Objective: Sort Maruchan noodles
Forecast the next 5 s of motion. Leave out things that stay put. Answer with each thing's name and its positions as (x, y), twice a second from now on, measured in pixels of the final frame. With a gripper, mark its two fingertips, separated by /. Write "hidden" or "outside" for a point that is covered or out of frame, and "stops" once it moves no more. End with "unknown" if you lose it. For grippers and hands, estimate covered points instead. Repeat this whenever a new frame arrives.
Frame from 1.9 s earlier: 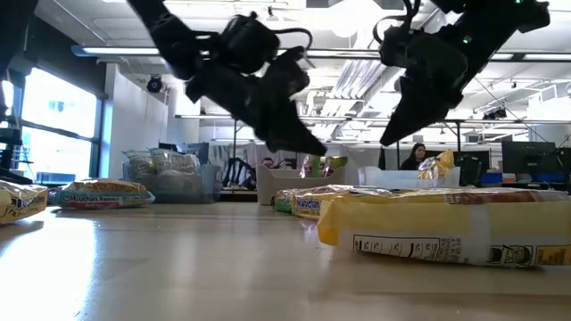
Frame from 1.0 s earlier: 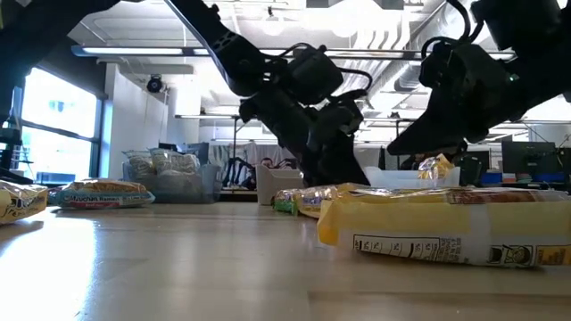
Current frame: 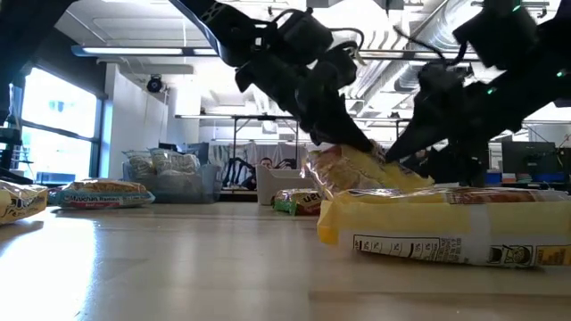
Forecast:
yellow Maruchan noodle packet: (366, 177) (365, 175) (364, 167) (361, 151) (364, 132) (389, 101) (400, 119) (408, 149) (412, 168) (413, 175) (414, 177)
robot's left gripper: (368, 149)/(368, 149) (371, 141)/(371, 141) (370, 140)/(370, 140) (370, 132)/(370, 132) (315, 83)/(315, 82) (282, 96)/(282, 95) (282, 98)/(281, 97) stops
robot's right gripper: (386, 161)/(399, 185) (369, 145)/(379, 170) (357, 150)/(363, 174) (358, 159)/(361, 170) (354, 121)/(355, 130) (382, 97)/(389, 101) (408, 132)/(415, 133) (413, 157)/(420, 156) (407, 173)/(414, 172) (405, 179)/(415, 177) (413, 171)/(426, 168)

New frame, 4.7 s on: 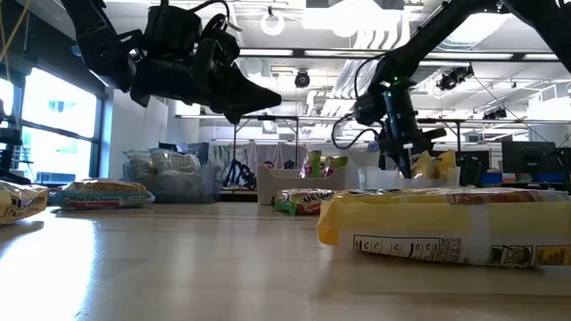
yellow noodle packet with nutrition label: (451, 228) (451, 228) (451, 228) (451, 228) (451, 228) (451, 228) (451, 228) (451, 228) (451, 228) (443, 229) (439, 229)
shiny yellow noodle packet: (495, 204) (495, 204) (495, 204) (495, 204) (495, 204) (495, 204) (495, 204) (495, 204) (457, 204) (412, 204) (412, 204)
robot's left gripper: (281, 101)/(281, 100) (281, 103)/(280, 102) (281, 103)/(280, 102) (281, 103)/(280, 102) (283, 98)/(283, 97) (284, 98)/(283, 97) (284, 98)/(283, 97) (284, 99)/(284, 98) (285, 98)/(284, 97) (306, 119)/(306, 117) (333, 181)/(335, 165)
robot's right gripper: (409, 178)/(422, 175) (412, 159)/(424, 156) (405, 126)/(411, 126) (468, 128)/(468, 128) outside outside outside outside (452, 206)/(452, 206) (401, 155)/(401, 155) (453, 172)/(453, 172)

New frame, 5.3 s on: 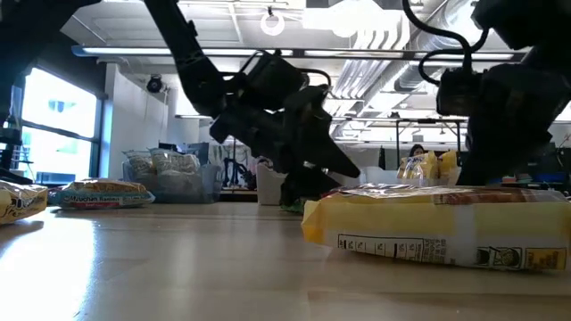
green and pink noodle packet: (328, 202) (359, 200) (361, 201) (388, 176) (393, 167) (393, 163) (394, 160) (375, 130) (356, 100) (331, 117) (307, 134)
yellow noodle packet with nutrition label: (439, 229) (448, 231) (448, 232) (436, 238) stops
shiny yellow noodle packet: (412, 204) (424, 204) (428, 205) (435, 206) stops
robot's left gripper: (349, 196)/(356, 176) (363, 201)/(369, 184) (361, 194)/(361, 194) (369, 152)/(369, 152) (371, 136)/(371, 136) (374, 130)/(374, 130) (375, 126)/(375, 126) (367, 111)/(367, 110) (304, 93)/(304, 92) (276, 101)/(276, 101) (273, 118)/(273, 118)
robot's right gripper: (457, 196)/(457, 196) (443, 206)/(443, 206) (438, 202)/(438, 202) (436, 140)/(438, 156) (421, 140)/(423, 168) (415, 142)/(417, 170) (402, 141)/(400, 169) (393, 141)/(392, 152) (357, 93)/(358, 100) (317, 80)/(321, 84) (298, 127)/(302, 129)

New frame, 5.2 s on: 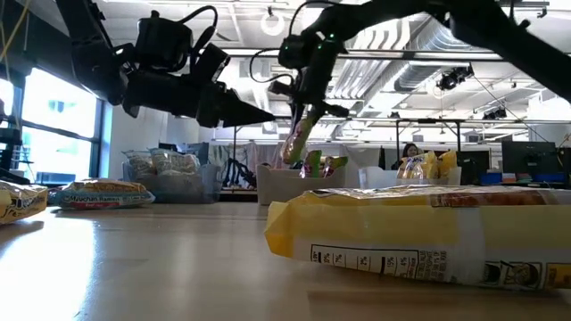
green and pink noodle packet: (297, 141) (301, 165) (300, 171) (298, 176) stops
blue Maruchan noodle packet: (102, 194) (102, 194) (102, 194) (102, 194) (102, 194) (102, 194) (102, 194) (102, 194) (125, 194) (169, 195) (188, 196)
robot's left gripper: (273, 118)/(273, 118) (273, 117)/(273, 117) (273, 117)/(273, 117) (274, 117)/(274, 117) (273, 118)/(273, 118) (267, 137)/(267, 137) (251, 151)/(251, 151) (150, 134)/(150, 134) (108, 175)/(108, 175) (192, 163)/(192, 163) (167, 177)/(173, 175)
robot's right gripper: (295, 136)/(299, 137) (299, 158)/(303, 159) (297, 162)/(302, 163) (291, 160)/(304, 162) (304, 134)/(312, 134) (280, 138)/(280, 138) (311, 118)/(311, 118) (345, 92)/(345, 92) (345, 93)/(345, 93) (342, 72)/(342, 72) (341, 71)/(341, 71)

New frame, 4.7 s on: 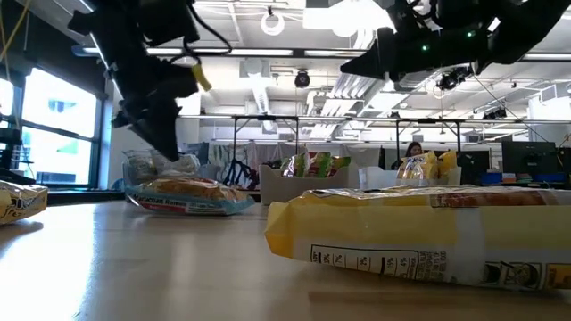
blue Maruchan noodle packet: (188, 196) (188, 196) (188, 196) (188, 196) (188, 196) (188, 196) (193, 196) (209, 195) (221, 185) (233, 175) (241, 166)
robot's left gripper: (176, 159)/(177, 159) (160, 189)/(170, 186) (147, 191)/(158, 191) (124, 191)/(130, 193) (165, 168)/(166, 167) (161, 181)/(170, 172) (171, 203)/(183, 192) (201, 193)/(204, 187) (224, 166)/(224, 166) (230, 147)/(230, 147) (232, 121)/(232, 121)
robot's right gripper: (340, 68)/(340, 68) (340, 69)/(340, 69) (340, 69)/(340, 69) (340, 69)/(340, 69) (339, 68)/(339, 68) (339, 67)/(339, 67) (339, 67)/(339, 67) (339, 67)/(339, 67) (337, 65)/(337, 65) (333, 75)/(333, 77) (304, 111)/(304, 118)

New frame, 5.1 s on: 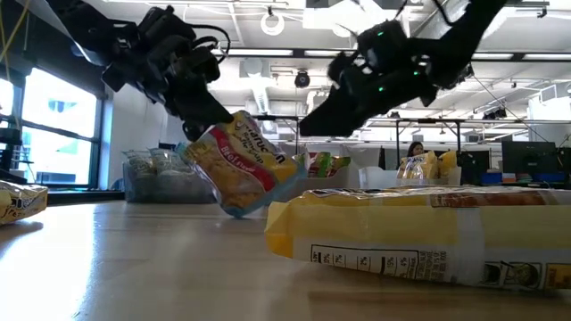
blue Maruchan noodle packet: (241, 164) (243, 166) (244, 168) (245, 167) (246, 166) (245, 166) (241, 170) (230, 182) (217, 173) (170, 197) (170, 197)
robot's left gripper: (232, 121)/(232, 121) (233, 125)/(233, 125) (236, 131)/(236, 131) (242, 128)/(242, 128) (243, 127)/(243, 127) (241, 129)/(241, 129) (241, 129)/(241, 129) (228, 107)/(230, 104) (209, 95)/(215, 80) (192, 110)/(202, 85) (92, 152)/(117, 134)
robot's right gripper: (300, 125)/(300, 133) (287, 153)/(280, 169) (285, 153)/(278, 169) (283, 151)/(275, 166) (278, 154)/(272, 167) (274, 180)/(273, 186) (270, 182)/(270, 184) (264, 173)/(264, 173) (250, 137)/(250, 137) stops

